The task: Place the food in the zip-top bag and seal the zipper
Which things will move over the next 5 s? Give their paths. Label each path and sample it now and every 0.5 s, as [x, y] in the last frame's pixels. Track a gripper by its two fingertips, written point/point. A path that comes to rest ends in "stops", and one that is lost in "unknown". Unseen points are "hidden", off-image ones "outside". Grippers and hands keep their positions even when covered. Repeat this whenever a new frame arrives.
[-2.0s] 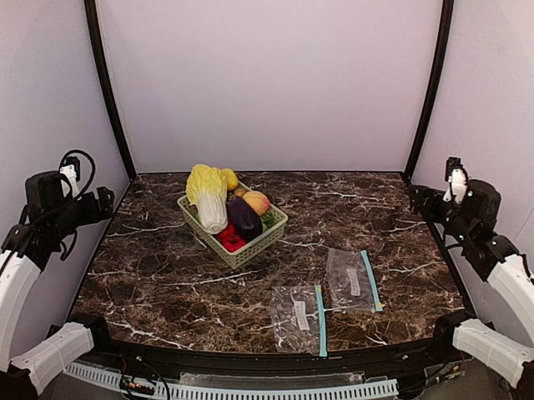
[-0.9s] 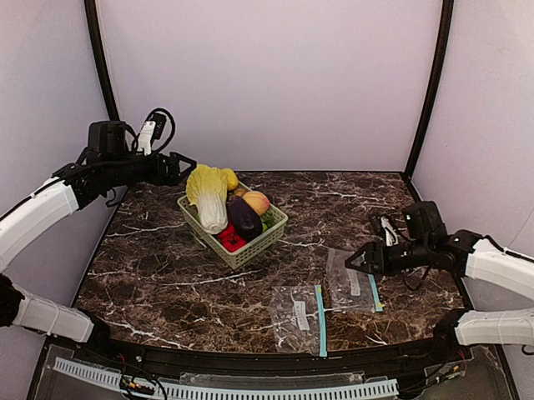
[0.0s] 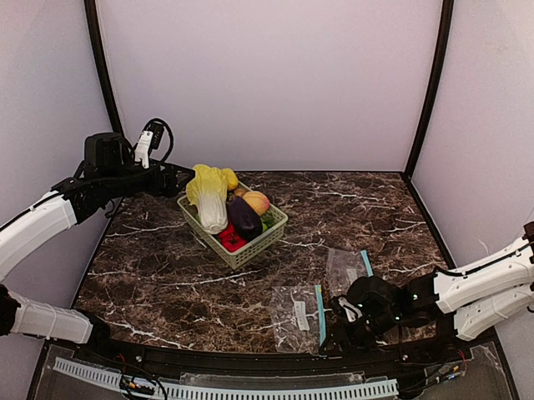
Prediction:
clear zip-top bag with blue zipper: [299, 319] [298, 319] [294, 292] [284, 266] [254, 270] [250, 276] [250, 269] [254, 263] [257, 266] [266, 267] [270, 269]
robot's left gripper: [171, 167]/[195, 174] [171, 167]/[195, 174] [174, 169]/[198, 177] [219, 192]/[228, 210] [230, 205]/[230, 225] [232, 210]/[227, 224] [233, 211]/[228, 218] [238, 214]/[230, 223] [237, 215]/[233, 219] [238, 221]/[238, 221] [251, 245]/[251, 245]
robot's right gripper: [320, 352]/[333, 352] [318, 352]/[324, 352] [321, 343]/[322, 343] [297, 294]/[297, 294] [283, 295]/[283, 294] [286, 303]/[286, 303] [289, 294]/[289, 294] [292, 289]/[291, 289] [292, 289]/[292, 288] [294, 276]/[295, 265] [272, 232]/[277, 222]

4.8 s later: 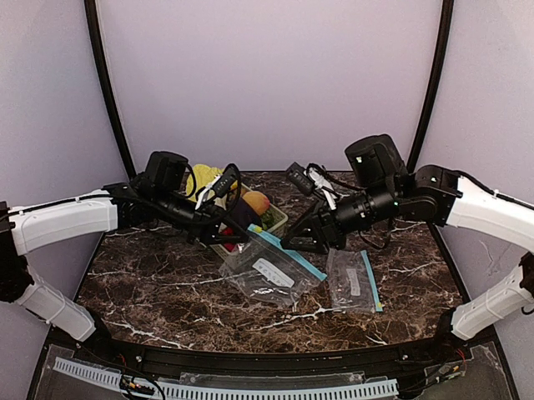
clear zip-top bag with blue zipper: [270, 267] [269, 270] [268, 272] [269, 275] [271, 278] [268, 283] [267, 285] [266, 286] [265, 285] [261, 281] [255, 276]
robot's left gripper: [247, 238]/[247, 239] [251, 246]/[251, 247] [251, 247]/[251, 248] [251, 250]/[251, 250] [251, 250]/[251, 250] [253, 246]/[250, 254] [253, 249]/[252, 253] [253, 251]/[253, 251] [251, 247]/[251, 248] [249, 245]/[249, 246] [242, 233]/[242, 234]
robot's right gripper: [282, 245]/[288, 234] [261, 239]/[266, 230] [256, 238]/[259, 231] [261, 243]/[263, 237] [261, 245]/[262, 241] [260, 245]/[261, 244] stops

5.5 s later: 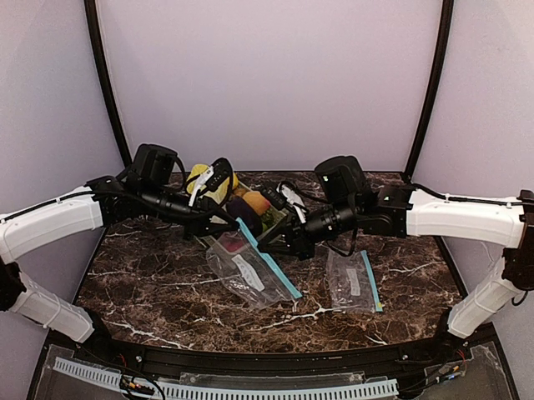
clear zip-top bag with blue zipper: [249, 267] [242, 258] [236, 249] [230, 241] [225, 235] [240, 247] [254, 263] [254, 264] [255, 265] [254, 265] [262, 258]
robot's left gripper: [237, 225]/[237, 225] [228, 212]/[228, 213] [222, 205]/[222, 205] [215, 197]/[215, 198] [208, 191]/[208, 192] [213, 194]/[213, 194] [236, 225]/[236, 225] stops
robot's right gripper: [259, 249]/[260, 248] [260, 250]/[260, 249] [260, 250]/[260, 249] [261, 251]/[261, 250] [265, 253]/[265, 253] [267, 259]/[272, 248] [272, 241]/[279, 229] [271, 242]/[276, 235] [273, 240]/[278, 233] [274, 245]/[278, 239] [271, 254]/[273, 249]

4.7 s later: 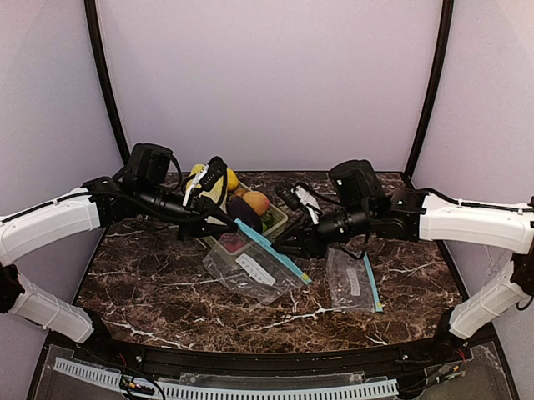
clear zip-top bag with blue zipper: [254, 266] [270, 251] [286, 236] [278, 242] [264, 257] [259, 259] [260, 258] [261, 258] [257, 258] [230, 259] [190, 267]
robot's left gripper: [237, 228]/[237, 228] [237, 228]/[237, 228] [218, 193]/[229, 207] [240, 230]/[256, 230] [249, 243]/[265, 238] [244, 242]/[258, 238] [234, 251]/[247, 248] [244, 248]/[256, 245] [246, 248]/[247, 248] [219, 255]/[220, 255] [176, 260]/[177, 260]
robot's right gripper: [273, 248]/[276, 242] [271, 255]/[271, 254] [296, 229]/[296, 229] [290, 237]/[290, 237] [265, 256]/[265, 256] [262, 253]/[262, 253] [263, 252]/[263, 252] [260, 255]/[261, 255] [265, 252]/[265, 252] [248, 251]/[272, 240] [244, 212]/[273, 201]

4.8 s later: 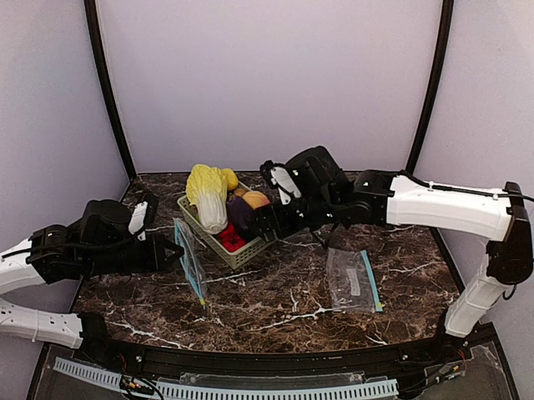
clear zip-top bag with blue zipper: [190, 260] [189, 274] [197, 281] [220, 276] [240, 272] [255, 271] [266, 270] [268, 268] [269, 267] [269, 266] [265, 263]
purple eggplant: [244, 217] [244, 217] [252, 212] [271, 198] [284, 204] [286, 244] [285, 276] [279, 289] [276, 294] [277, 283] [272, 280]
robot's left gripper: [183, 251]/[184, 251] [185, 265]/[185, 265] [201, 266]/[202, 266] [213, 262]/[214, 262] [265, 256]/[265, 256] [252, 256]/[252, 256] [248, 261]/[248, 261] [249, 261]/[249, 260] [248, 261]/[248, 261] [249, 263]/[250, 263] [255, 258]/[255, 258]
robot's right gripper: [250, 226]/[278, 215] [233, 214]/[261, 203] [236, 225]/[259, 215] [248, 217]/[268, 208] [296, 214]/[316, 206] [297, 246]/[311, 239] [275, 297]/[289, 293] [264, 304]/[282, 304] [266, 295]/[287, 296] [267, 283]/[288, 284] [261, 282]/[282, 282]

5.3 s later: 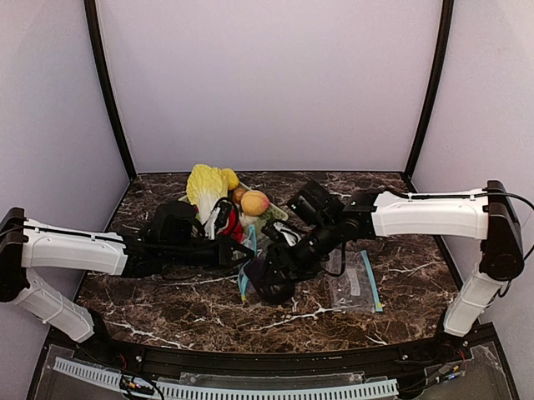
clear zip-top bag with blue zipper: [260, 263] [254, 244] [243, 228] [242, 224] [246, 227] [270, 265] [284, 283] stops
purple eggplant: [270, 281] [270, 265] [268, 247] [257, 246] [250, 243] [251, 244] [250, 235] [244, 202] [245, 217] stops
robot's left gripper: [253, 255]/[254, 255] [250, 256]/[251, 256] [246, 259]/[247, 259] [238, 258]/[242, 258] [212, 239]/[229, 240] [195, 231]/[212, 227] [203, 249]/[217, 246] [198, 245]/[213, 242] [197, 247]/[212, 243] [198, 250]/[212, 245] [198, 252]/[213, 247]
robot's right gripper: [260, 285]/[278, 283] [261, 259]/[282, 260] [262, 253]/[281, 250] [248, 258]/[265, 248] [245, 255]/[263, 245] [244, 254]/[262, 244] [248, 246]/[268, 238] [236, 211]/[256, 207] [243, 219]/[271, 207] [266, 284]/[282, 269] [269, 298]/[281, 286]

